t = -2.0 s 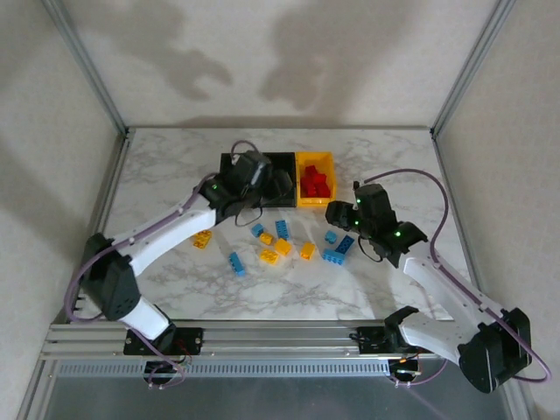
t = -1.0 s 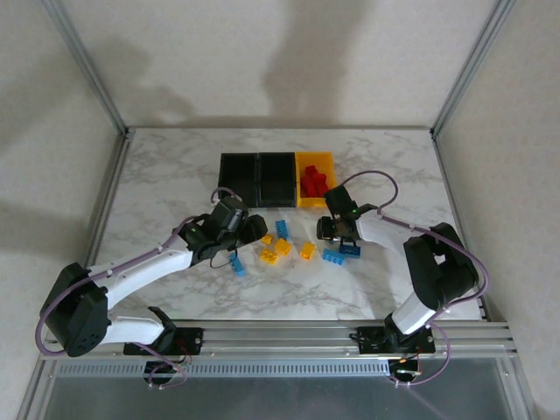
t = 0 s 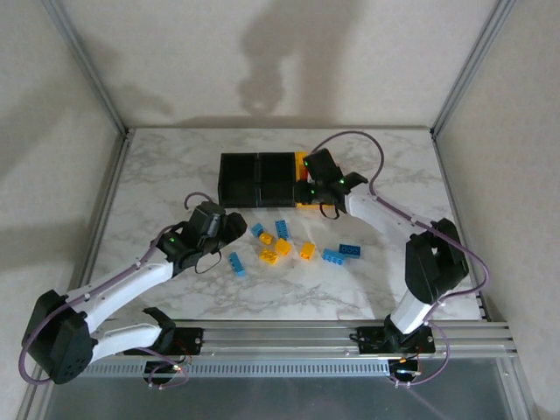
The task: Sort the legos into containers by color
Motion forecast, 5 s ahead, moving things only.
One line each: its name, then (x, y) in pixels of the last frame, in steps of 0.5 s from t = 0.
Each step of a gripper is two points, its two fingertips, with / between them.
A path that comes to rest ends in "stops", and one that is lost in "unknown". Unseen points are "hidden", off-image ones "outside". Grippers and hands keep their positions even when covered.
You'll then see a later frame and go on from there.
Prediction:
dark blue long brick: (349, 250) (349, 250) (349, 250) (349, 250) (349, 250) (349, 250) (349, 250) (344, 245) (317, 221) (291, 197) (273, 175)
robot's left gripper: (223, 232)/(240, 222) (216, 236)/(232, 224) (216, 237)/(232, 226) (218, 239)/(234, 227) (258, 238)/(276, 232) (279, 242)/(297, 240) (279, 242)/(297, 241) (278, 242)/(296, 241) (261, 233)/(279, 228) (230, 224)/(246, 214) (226, 225)/(241, 213)
robot's right gripper: (299, 194)/(308, 194) (274, 177)/(282, 177) (265, 173)/(276, 173) (271, 169)/(284, 169) (314, 216)/(337, 217) (339, 238)/(365, 243) (338, 244)/(362, 249) (340, 244)/(356, 248) (322, 216)/(339, 218) (288, 194)/(304, 194) (263, 167)/(278, 167)

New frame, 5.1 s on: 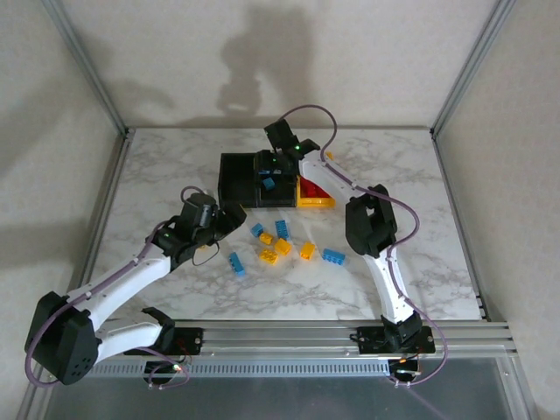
long blue brick: (236, 263) (236, 263) (236, 263) (236, 263) (236, 264) (239, 261) (251, 240) (265, 211) (277, 195) (284, 190) (284, 190)
robot's left gripper: (225, 225)/(241, 213) (222, 227)/(238, 215) (218, 234)/(234, 221) (214, 241)/(231, 229) (222, 260)/(239, 252) (230, 263)/(242, 258) (241, 246)/(247, 244) (260, 204)/(266, 202) (277, 181)/(282, 179) (274, 181)/(286, 177) (270, 180)/(285, 175)
robot's right gripper: (261, 165)/(277, 166) (264, 166)/(281, 167) (262, 164)/(281, 166) (261, 155)/(281, 157) (278, 176)/(298, 176) (301, 234)/(319, 232) (300, 246)/(316, 243) (306, 232)/(324, 231) (304, 226)/(322, 227) (307, 225)/(326, 226) (321, 233)/(345, 241)

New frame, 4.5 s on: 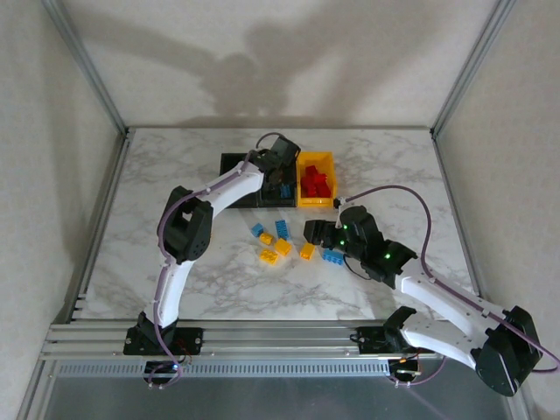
long blue brick: (333, 256) (333, 256) (333, 256) (333, 256) hidden hidden (277, 187) stops
robot's left gripper: (274, 181)/(286, 177) (269, 181)/(285, 176) (258, 228)/(273, 225) (259, 225)/(274, 222) (256, 227)/(271, 223) (228, 226)/(244, 217) (220, 230)/(236, 221) (220, 231)/(237, 221) (221, 233)/(239, 222) (239, 232)/(256, 222) (247, 233)/(264, 223)
robot's right gripper: (307, 226)/(326, 227) (321, 233)/(345, 242) (324, 241)/(348, 249) (325, 252)/(347, 261) (322, 241)/(338, 247) (284, 198)/(301, 202) (265, 180)/(281, 183) (262, 177)/(282, 181) (261, 170)/(282, 174) (286, 185)/(307, 189) (310, 207)/(332, 213)

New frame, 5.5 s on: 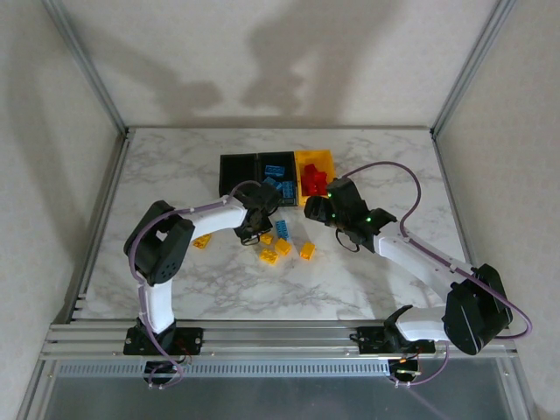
long blue brick: (282, 229) (282, 229) (282, 229) (282, 229) (282, 229) (282, 229) (282, 229) (282, 229) (280, 211) (277, 188) (277, 180)
robot's left gripper: (249, 236)/(260, 230) (253, 206)/(262, 201) (275, 171)/(284, 166) (274, 178)/(288, 170) (268, 172)/(283, 163) (233, 225)/(248, 217) (228, 227)/(243, 219) (228, 230)/(243, 221) stops
robot's right gripper: (311, 206)/(333, 212) (309, 209)/(330, 215) (309, 210)/(328, 215) (313, 210)/(333, 215) (310, 214)/(330, 219) (284, 216)/(304, 218) (275, 225)/(292, 226) (275, 227)/(289, 227) (278, 225)/(286, 225) (269, 180)/(277, 180) (271, 170)/(282, 170)

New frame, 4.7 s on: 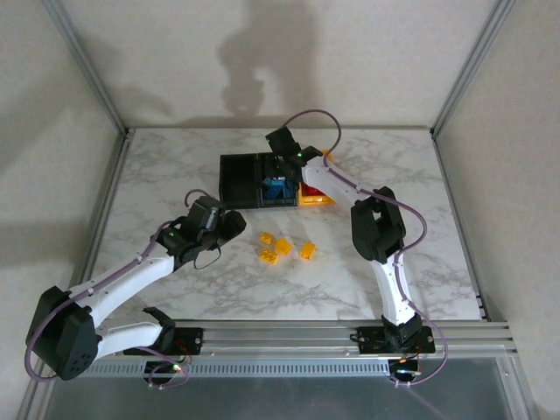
small yellow brick: hidden hidden hidden hidden hidden (197, 228) (215, 208) (233, 188) (243, 177) (242, 178) hidden
robot's left gripper: (225, 231)/(240, 221) (225, 231)/(240, 221) (206, 237)/(223, 223) (179, 237)/(193, 219) (183, 229)/(195, 212) (187, 233)/(195, 224) (188, 217)/(194, 209) (209, 179)/(216, 170) (235, 179)/(243, 171) (236, 177)/(250, 167) (235, 202)/(252, 194)
robot's right gripper: (272, 170)/(281, 170) (267, 167)/(283, 167) (268, 169)/(285, 169) (259, 205)/(277, 201) (258, 215)/(275, 210) (261, 213)/(278, 208) (262, 218)/(278, 213) (265, 222)/(282, 217) (271, 223)/(287, 218) (276, 223)/(296, 220) (297, 242)/(319, 245)

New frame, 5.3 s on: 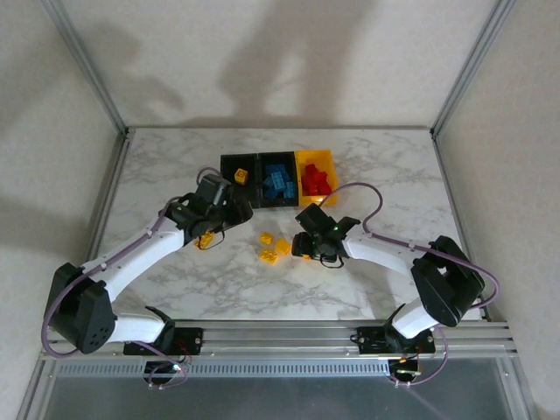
yellow brick: (307, 250) (307, 249) (306, 246) hidden hidden (245, 191) stops
long yellow brick: (203, 238) (203, 238) (203, 238) (203, 238) (203, 238) (203, 238) (203, 238) (204, 239) (208, 230) (214, 214) (221, 197)
robot's left gripper: (230, 219)/(247, 211) (229, 224)/(246, 217) (222, 226)/(238, 218) (199, 231)/(213, 219) (196, 233)/(210, 221) (193, 239)/(207, 225) (191, 250)/(209, 234) (192, 246)/(212, 230) (194, 244)/(213, 228) (196, 244)/(210, 232) (207, 209)/(221, 197)
robot's right gripper: (299, 250)/(319, 253) (302, 250)/(316, 252) (297, 233)/(305, 234) (255, 188)/(263, 189) (232, 177)/(241, 177) (230, 179)/(245, 179) (252, 189)/(270, 188) (272, 223)/(290, 221) (273, 221)/(291, 219) (274, 219)/(293, 217) (279, 226)/(297, 225)

